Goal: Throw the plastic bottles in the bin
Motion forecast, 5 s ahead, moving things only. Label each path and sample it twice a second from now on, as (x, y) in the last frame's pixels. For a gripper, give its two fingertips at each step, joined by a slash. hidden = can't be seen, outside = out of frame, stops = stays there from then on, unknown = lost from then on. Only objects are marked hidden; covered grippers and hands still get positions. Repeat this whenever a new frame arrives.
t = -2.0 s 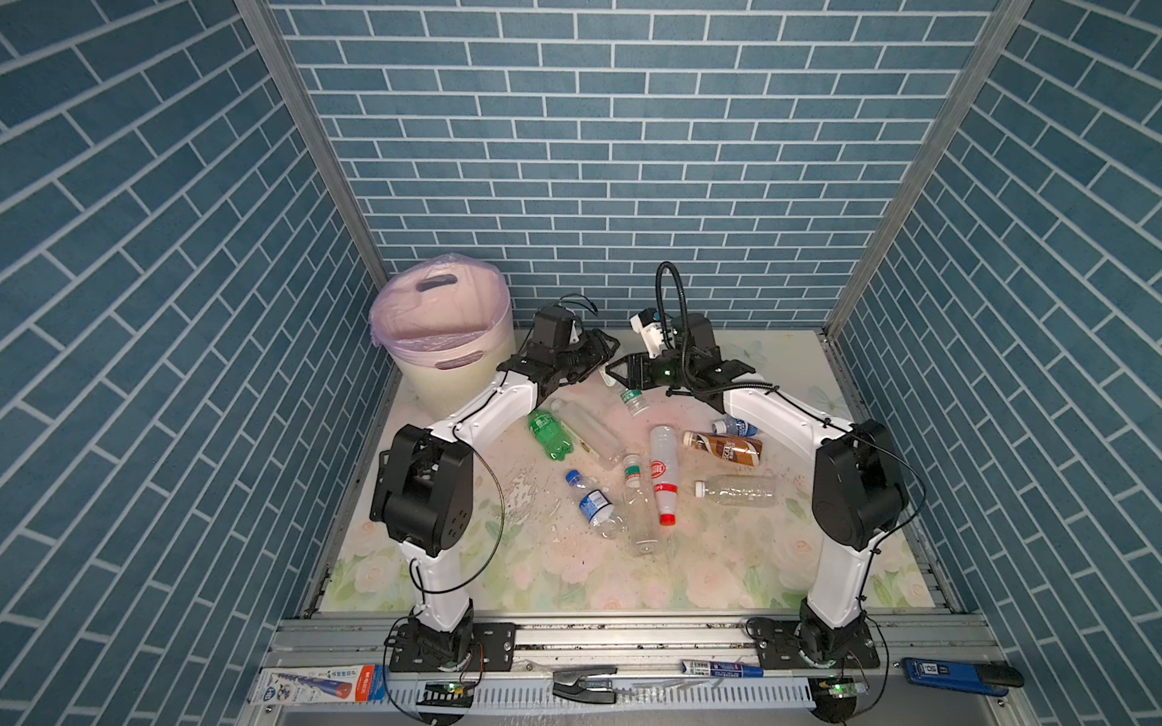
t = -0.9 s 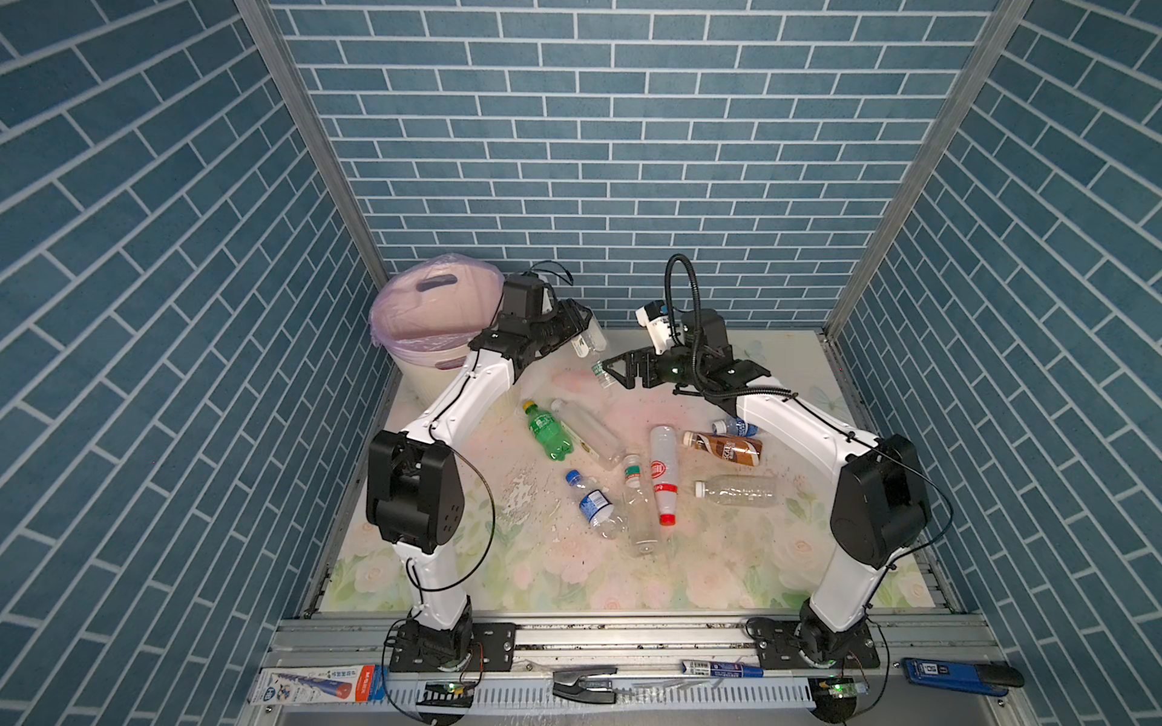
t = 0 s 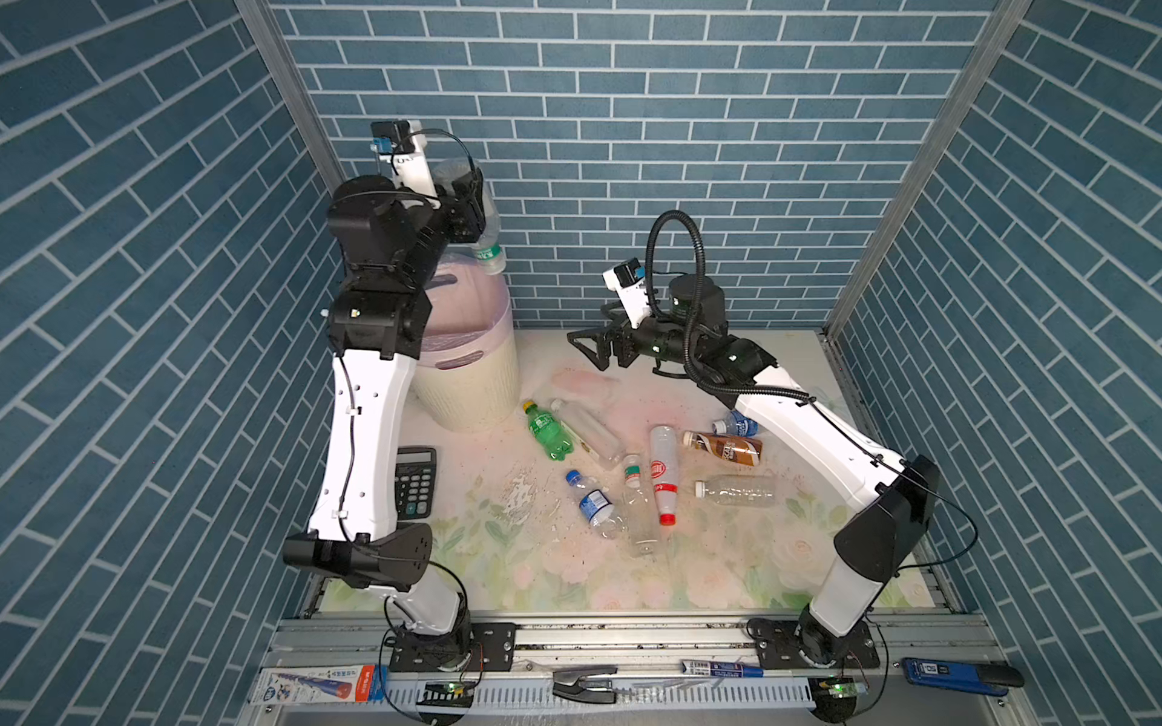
clear bottle with green body label: (472, 218) (440, 267) hidden hidden hidden hidden hidden hidden hidden hidden hidden
clear bottle with yellow label: (588, 432) (588, 432) (588, 432) (588, 432) (588, 432) (588, 432) (592, 425) (595, 418) (614, 398) (619, 390) (617, 385)
robot's left gripper: (442, 175)/(479, 174) (394, 198)/(435, 193) (440, 230)/(493, 224) (527, 300)/(571, 293) (539, 372)/(577, 357) (536, 378)/(573, 360) (537, 378)/(573, 361) (537, 382)/(573, 363) (541, 387)/(575, 367) (560, 395)/(592, 374) (566, 394)/(598, 372)
robot's right gripper: (569, 336)/(600, 310) (564, 342)/(595, 316) (565, 350)/(596, 325) (583, 393)/(615, 371) (592, 422)/(623, 403) (591, 450)/(620, 434) (594, 460)/(621, 446) (603, 448)/(622, 439) (625, 431)/(644, 426) (624, 421)/(644, 417) (623, 420)/(643, 415)

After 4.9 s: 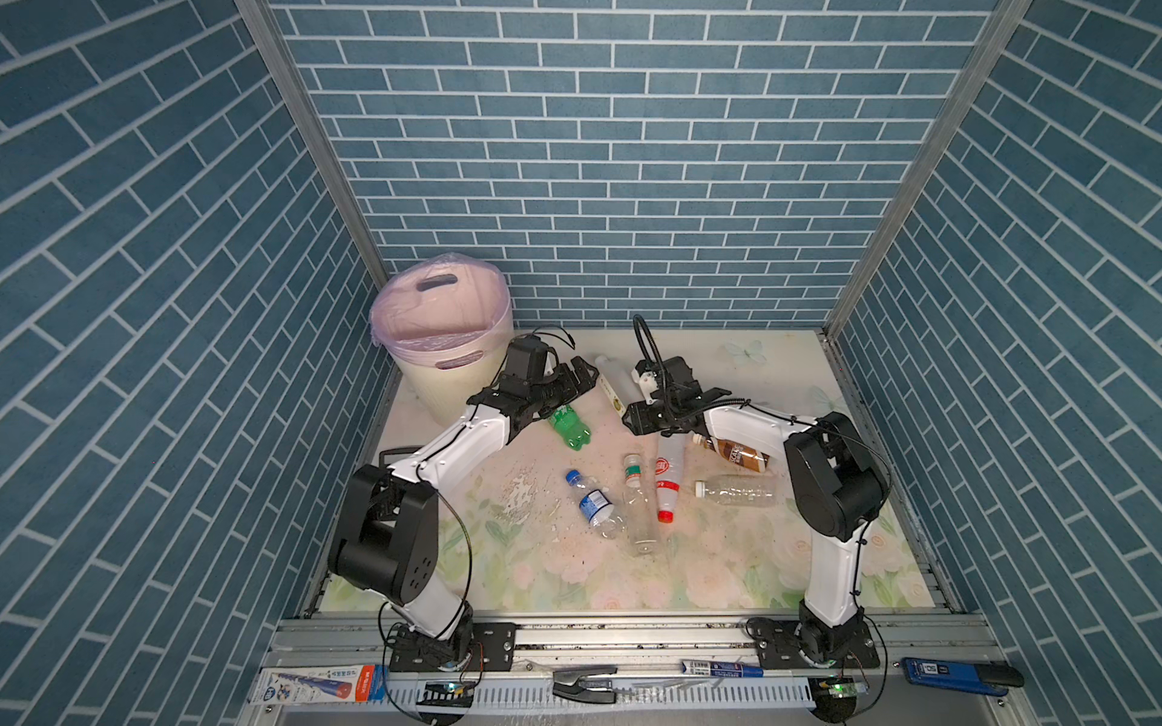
clear bottle with yellow label: (617, 387) (615, 376) (612, 365) (605, 362) (594, 356) (575, 334) (522, 260) (437, 191) (436, 303) hidden hidden
robot's left gripper: (566, 394)/(598, 372) (569, 394)/(600, 373) (583, 370)/(613, 348) (592, 359)/(611, 344) (591, 355)/(608, 344) (571, 320)/(592, 312) (511, 245)/(540, 242) (404, 159)/(448, 160) (399, 268)/(450, 256) (433, 255)/(487, 243) (510, 304)/(556, 293)
robot's right gripper: (624, 420)/(643, 415) (622, 420)/(642, 416) (615, 394)/(633, 389) (605, 396)/(622, 391) (601, 396)/(622, 390) (604, 382)/(633, 369) (586, 343)/(617, 316) (559, 333)/(588, 302) (557, 342)/(585, 313) (557, 344)/(586, 317) (572, 380)/(603, 358)

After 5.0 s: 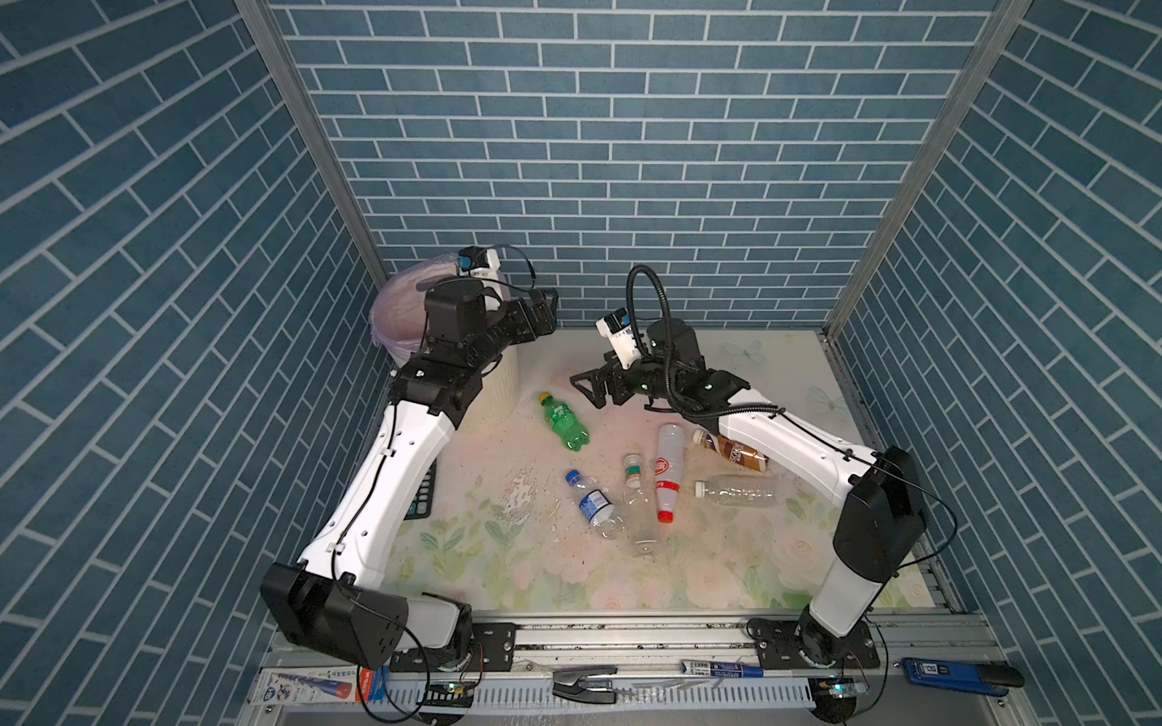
green soda bottle: (565, 423) (565, 423) (565, 423) (563, 421) (566, 422) (573, 419) (581, 413) (585, 412) (585, 410) (581, 405) (553, 361)
robot's left gripper: (510, 304)/(556, 293) (541, 383)/(577, 364) (535, 426)/(566, 404) (525, 443)/(555, 419) (524, 448)/(552, 422) (531, 445)/(555, 416) (559, 421)/(579, 394) (571, 412)/(587, 391) (577, 409)/(589, 391) (571, 402)/(586, 386) (559, 368)/(578, 354)
robot's right gripper: (572, 380)/(603, 358) (575, 404)/(607, 390) (568, 432)/(597, 424) (556, 433)/(581, 424) (558, 437)/(578, 430) (567, 435)/(587, 428) (576, 432)/(597, 425) (580, 431)/(601, 423) (581, 431)/(602, 423) (581, 430)/(608, 419) (587, 417)/(623, 399)

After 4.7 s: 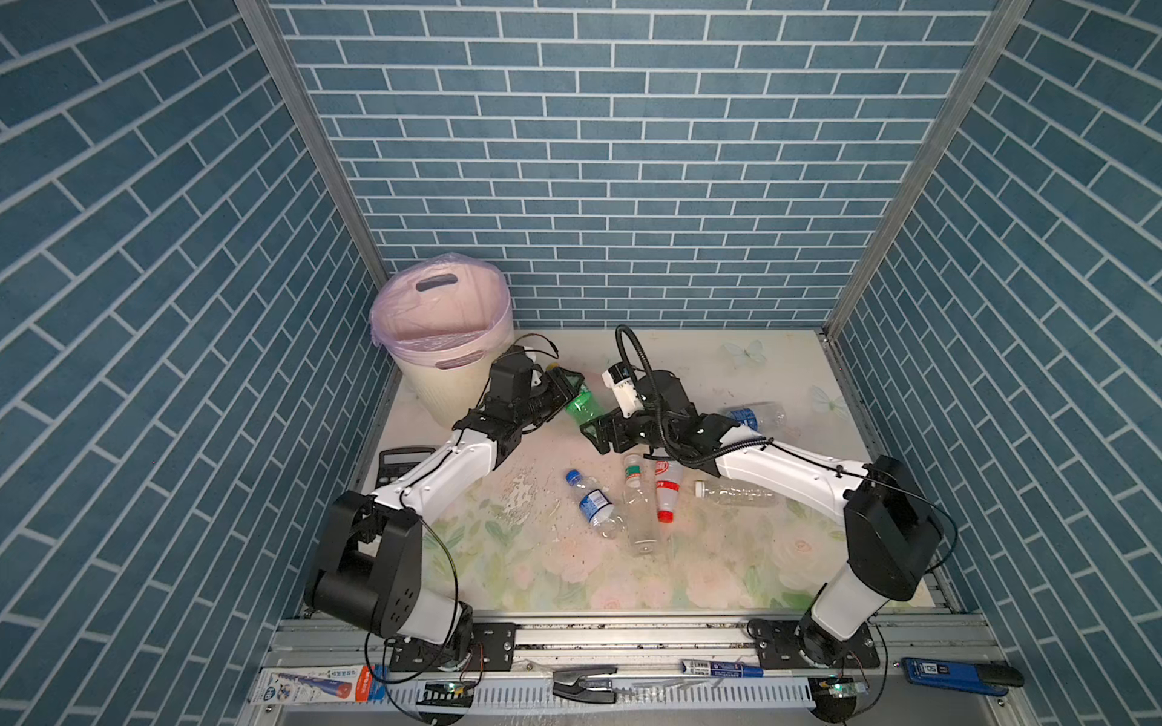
green soda bottle: (579, 403) (535, 333) (491, 263) (447, 211) hidden hidden hidden hidden hidden hidden hidden
robot's left gripper: (566, 392)/(582, 377) (553, 338)/(574, 326) (492, 254)/(524, 248) (416, 169)/(459, 167) (426, 269)/(476, 258) (501, 282)/(548, 270) (550, 378)/(587, 361) (552, 431)/(583, 407) (532, 455)/(557, 424) (525, 463)/(548, 431) (523, 463)/(546, 431)
robot's right gripper: (583, 427)/(614, 413) (589, 412)/(624, 390) (567, 345)/(604, 316) (551, 324)/(587, 291) (554, 331)/(590, 300) (581, 345)/(616, 324) (608, 391)/(644, 371) (606, 448)/(638, 428) (586, 491)/(611, 469) (583, 506)/(604, 486) (578, 490)/(593, 477)

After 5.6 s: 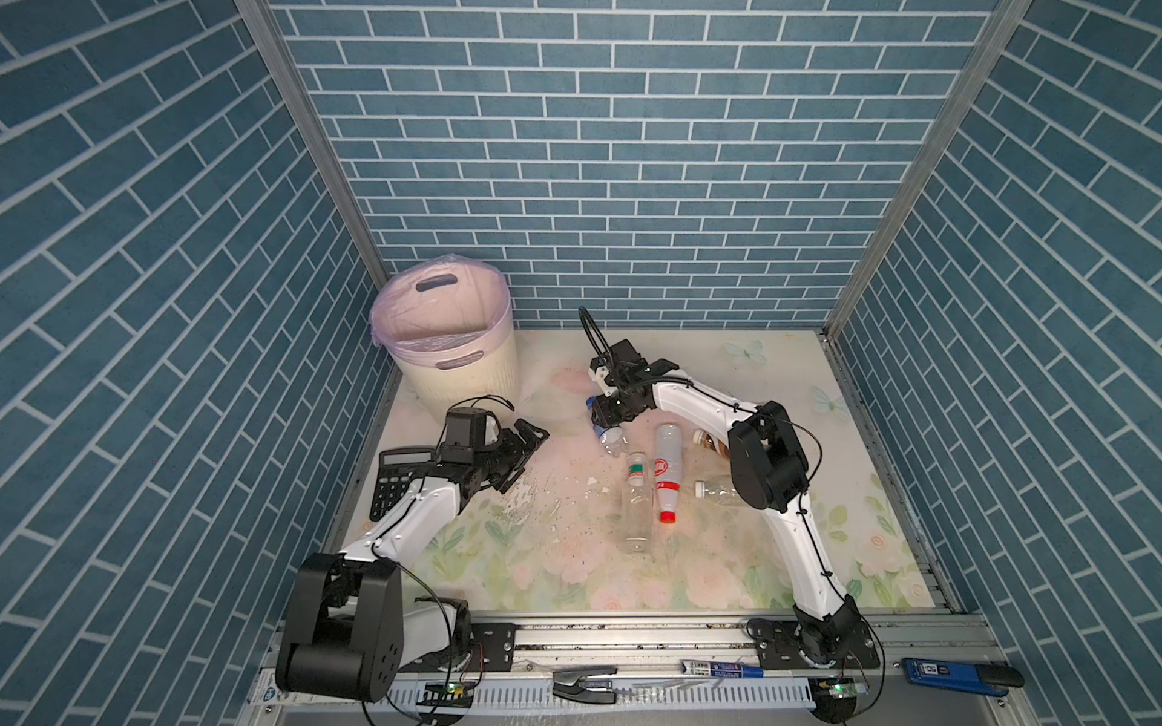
water bottle with blue cap and label: (606, 427) (605, 423) (605, 423) (602, 421) (603, 413) (603, 408) (600, 407) (596, 402) (591, 379) (569, 345) (506, 287)
robot's left gripper: (524, 467)/(548, 434) (526, 469)/(549, 436) (529, 467)/(553, 436) (529, 467)/(553, 436) (532, 462)/(555, 430) (558, 403)/(582, 379) (570, 384)/(589, 367) (579, 377)/(589, 369) (577, 357)/(587, 350) (560, 317)/(574, 311) (474, 238)/(492, 233)
robot's right gripper: (593, 421)/(608, 415) (589, 420)/(613, 412) (598, 431)/(624, 423) (598, 443)/(621, 435) (601, 441)/(620, 434) (599, 427)/(618, 419) (597, 434)/(615, 424) (595, 434)/(612, 424) (592, 435)/(619, 417) (598, 410)/(631, 387) (587, 356)/(622, 332)

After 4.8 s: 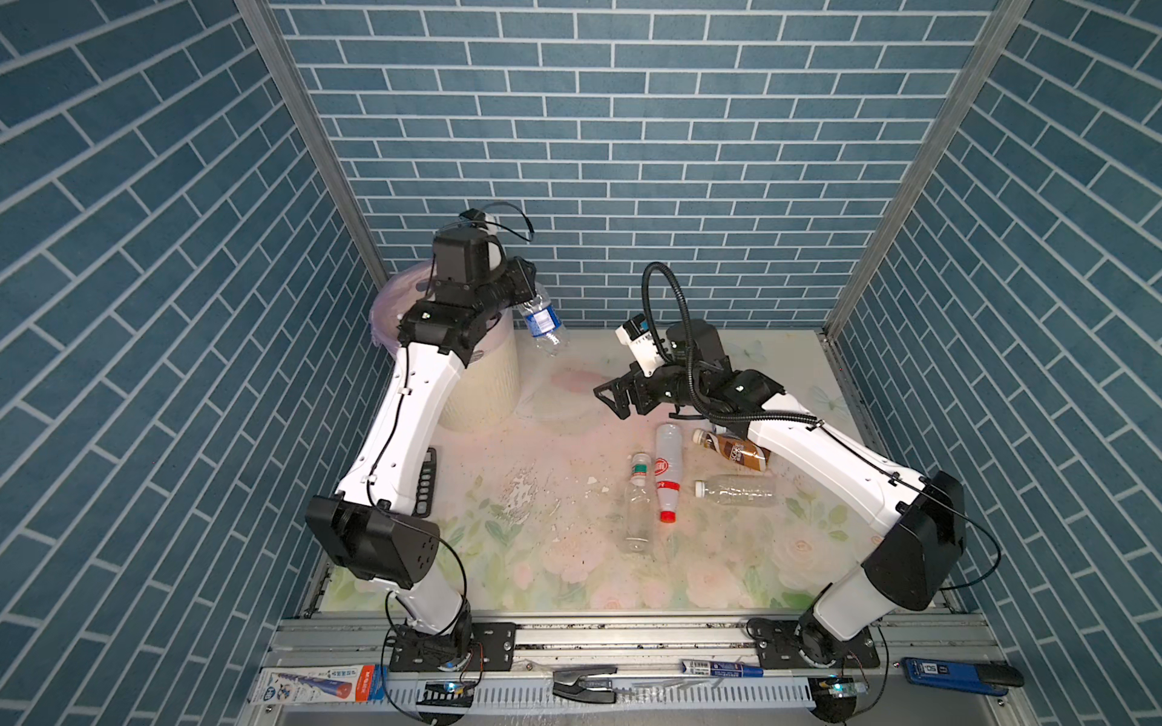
water bottle with blue cap and label: (539, 316) (456, 243) (452, 286) (448, 329) stops
bottle with red cap and label: (668, 472) (668, 472) (668, 472) (668, 472) (668, 472) (668, 472) (668, 472) (670, 467) (668, 440) (661, 410) (661, 408)
robot's left gripper: (518, 273)/(533, 268) (419, 181)/(443, 178) (389, 199)/(432, 193) (437, 224)/(494, 216) (549, 292)/(598, 292) (581, 384)/(621, 374) (584, 391)/(622, 379) stops
robot's right gripper: (596, 391)/(630, 368) (577, 336)/(610, 309) (566, 334)/(599, 308) (574, 333)/(609, 311) (647, 345)/(688, 338) (664, 411)/(705, 409) (653, 444)/(687, 441) (659, 455)/(683, 452) (652, 414)/(669, 412) (640, 401)/(671, 396) (652, 432)/(679, 428)

